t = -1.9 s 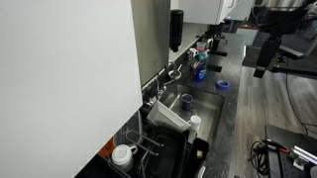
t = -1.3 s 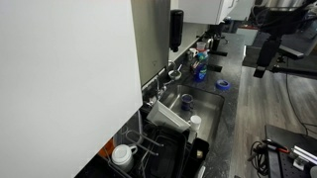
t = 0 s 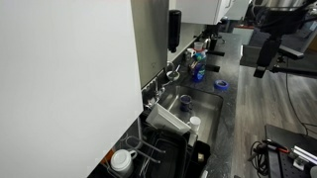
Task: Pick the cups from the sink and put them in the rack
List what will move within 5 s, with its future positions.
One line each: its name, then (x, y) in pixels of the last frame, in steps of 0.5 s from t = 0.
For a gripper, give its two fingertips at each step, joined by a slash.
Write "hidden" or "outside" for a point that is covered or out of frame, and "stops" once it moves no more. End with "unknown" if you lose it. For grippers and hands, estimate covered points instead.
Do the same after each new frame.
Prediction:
gripper: (262, 66)/(257, 77) (262, 66)/(257, 77) (262, 66)/(257, 77) (262, 66)/(257, 76) (262, 66)/(257, 77) (262, 66)/(257, 76) (262, 66)/(257, 76) (262, 66)/(257, 76) (261, 67)/(257, 77) (239, 78)/(235, 88) (230, 91)/(226, 100)

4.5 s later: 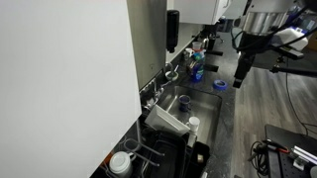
gripper: (241, 77)/(236, 87) (230, 91)/(226, 100) (229, 92)/(225, 101) (219, 103)/(216, 112) (216, 107)/(216, 116) (214, 107)/(213, 116) (209, 111)/(209, 121) (206, 112)/(206, 123) (206, 113)/(206, 123) (205, 113)/(205, 123) (204, 119)/(204, 130)

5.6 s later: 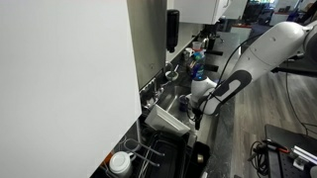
white mug: (194, 124) (194, 124) (194, 124) (193, 123) (193, 120) (197, 109) (205, 102) (209, 99) (201, 100) (186, 108) (178, 124)
gripper: (198, 119)/(198, 129) (195, 120)/(195, 130) (194, 122)/(194, 130) (194, 125)/(194, 128) (193, 122)/(193, 122) (197, 111)/(197, 112) (207, 103)/(207, 103) (212, 100)/(212, 100) (203, 99)/(203, 99) (184, 107)/(184, 107) (178, 124)/(178, 124)

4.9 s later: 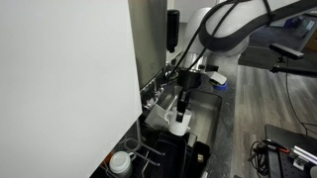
white mug: (179, 121) (174, 133) (169, 145) (167, 149) (167, 150) (171, 158) stops
gripper: (179, 121)/(179, 121) (175, 133)/(175, 133) (169, 147)/(169, 148) (166, 147)/(166, 154) (166, 134)/(165, 150) (166, 122)/(165, 141) (175, 99)/(176, 115) (186, 90)/(190, 102) (197, 98)/(201, 108) (201, 103)/(206, 112) (202, 104)/(206, 113)

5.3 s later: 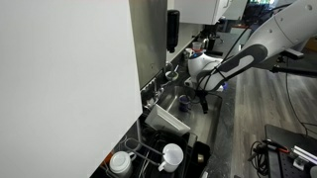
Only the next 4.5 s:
gripper: (202, 104)/(206, 113) (202, 103)/(202, 111) (199, 100)/(197, 108) (200, 101)/(196, 108) (199, 101)/(196, 108) (197, 100)/(194, 107) (197, 101)/(193, 108) (196, 102)/(191, 109) (193, 104)/(191, 108) (192, 105)/(191, 107)

